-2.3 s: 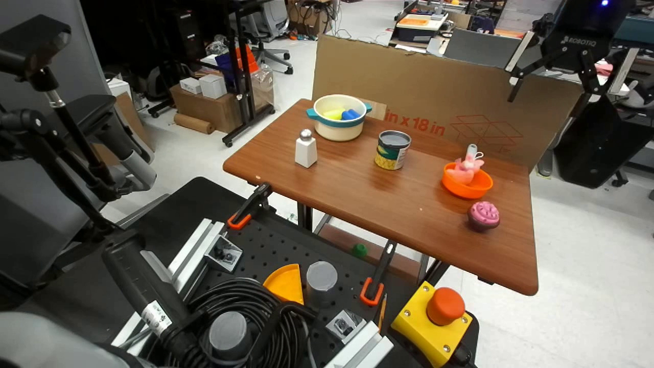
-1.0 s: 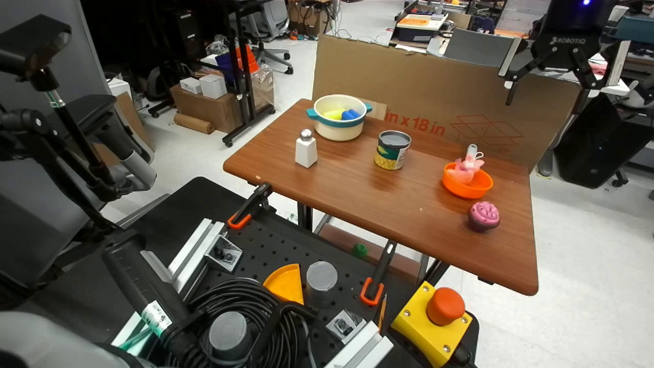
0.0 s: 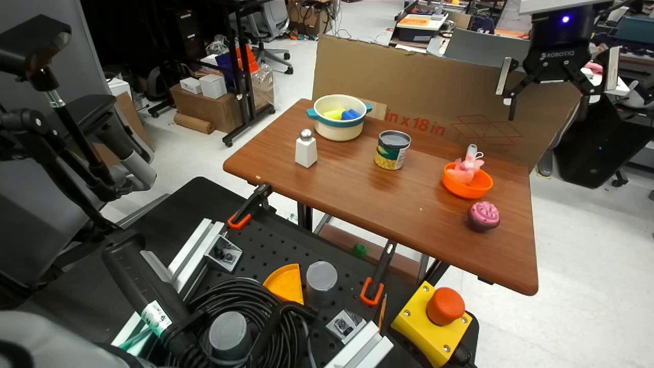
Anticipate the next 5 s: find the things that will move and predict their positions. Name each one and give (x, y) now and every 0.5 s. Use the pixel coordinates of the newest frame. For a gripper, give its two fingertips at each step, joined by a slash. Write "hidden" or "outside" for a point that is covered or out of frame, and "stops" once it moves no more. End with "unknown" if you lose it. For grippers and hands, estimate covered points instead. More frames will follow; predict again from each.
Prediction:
gripper: (580, 121)/(515, 122) (573, 128)/(510, 132) (567, 125)/(507, 129) (570, 126)/(510, 129) (569, 133)/(508, 133) (550, 143)/(492, 137) (548, 139)/(491, 134) (546, 134)/(492, 131) (546, 134)/(491, 131) (540, 141)/(486, 138) (538, 143)/(485, 142)

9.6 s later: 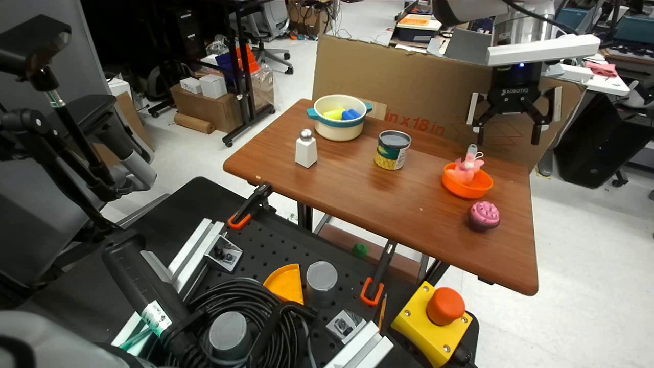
gripper: (533, 145)/(483, 146) (528, 150)/(477, 150) (524, 152)/(473, 151) (514, 151)/(465, 150) (508, 151)/(461, 151) (503, 153)/(463, 153) (487, 157)/(474, 157) (480, 157)/(480, 157) (480, 157)/(480, 157) (478, 150)/(478, 150) (489, 146)/(464, 148)

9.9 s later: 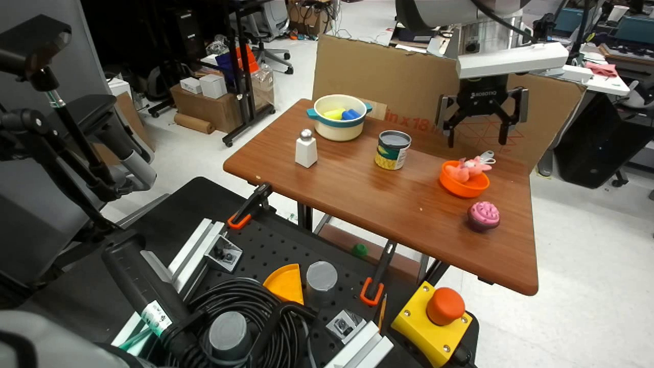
gripper: (500, 144)/(453, 147) (498, 153)/(451, 153) (499, 156)/(452, 156) (487, 162)/(462, 161) (474, 163)/(474, 163) (474, 163)/(474, 163) (469, 157)/(468, 157) (470, 154)/(458, 154) (492, 157)/(451, 157) (490, 161)/(440, 162) (489, 164)/(438, 164)

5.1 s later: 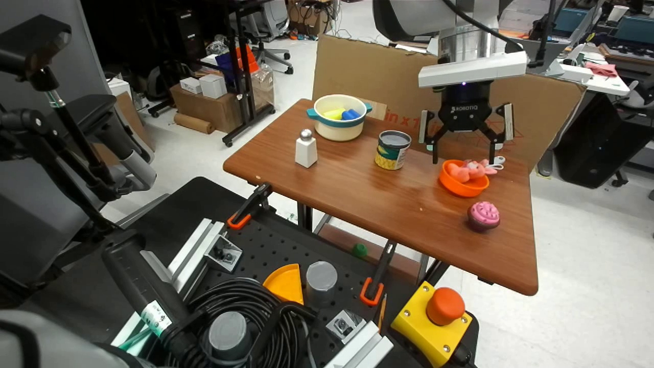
gripper: (490, 163)/(439, 163) (507, 158)/(451, 156) (546, 180)/(483, 166) (554, 185)/(489, 169) (530, 179)/(472, 165) (550, 180)/(490, 162) (570, 167)/(506, 150) (573, 156)/(510, 141) (568, 154)/(506, 141) (550, 150)/(492, 139) (521, 155)/(469, 145)

